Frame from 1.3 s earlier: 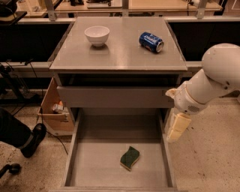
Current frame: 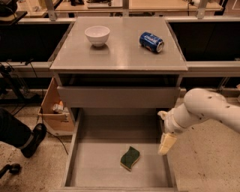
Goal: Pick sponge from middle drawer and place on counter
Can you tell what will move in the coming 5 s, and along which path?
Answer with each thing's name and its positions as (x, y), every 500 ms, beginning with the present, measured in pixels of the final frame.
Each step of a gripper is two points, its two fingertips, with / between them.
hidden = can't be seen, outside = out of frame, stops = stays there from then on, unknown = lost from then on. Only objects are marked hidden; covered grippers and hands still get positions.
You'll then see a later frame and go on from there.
green and yellow sponge: (130, 158) (130, 158) (130, 158) (130, 158) (130, 158) (130, 158) (130, 158) (129, 157) (131, 154) (137, 147) (147, 134)
robot gripper: (160, 153)/(158, 113) (157, 164)/(157, 127) (154, 168)/(154, 133) (149, 168)/(150, 135) (142, 168)/(143, 137) (135, 169)/(137, 139) (130, 169)/(134, 141) (128, 167)/(131, 144) (131, 164)/(134, 142) (138, 157)/(140, 135) (148, 145)/(150, 123)

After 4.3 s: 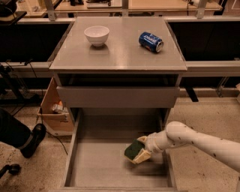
green and yellow sponge: (134, 151) (144, 138) (147, 134) (146, 132) (148, 124) (149, 116) (150, 112) (151, 109) (152, 106) (152, 97) (151, 75)
robot gripper: (135, 162)/(137, 140) (145, 149)/(147, 127) (148, 145)/(149, 123) (147, 143)/(149, 121) (149, 136)/(150, 112) (151, 128)/(151, 104) (151, 124)/(151, 99) (153, 121)/(153, 96) (154, 118)/(154, 93) (154, 109)/(153, 83) (154, 88)/(153, 61)

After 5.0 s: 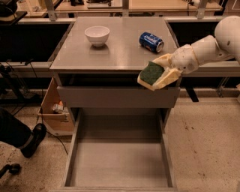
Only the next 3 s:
green and yellow sponge: (151, 75) (150, 64) (150, 58) (152, 57) (153, 56) (155, 55) (155, 58)
robot gripper: (154, 88)/(153, 61) (152, 76)/(153, 52) (151, 69)/(155, 47) (152, 67)/(157, 46) (153, 66)/(159, 46) (157, 66)/(164, 43) (164, 69)/(171, 40)

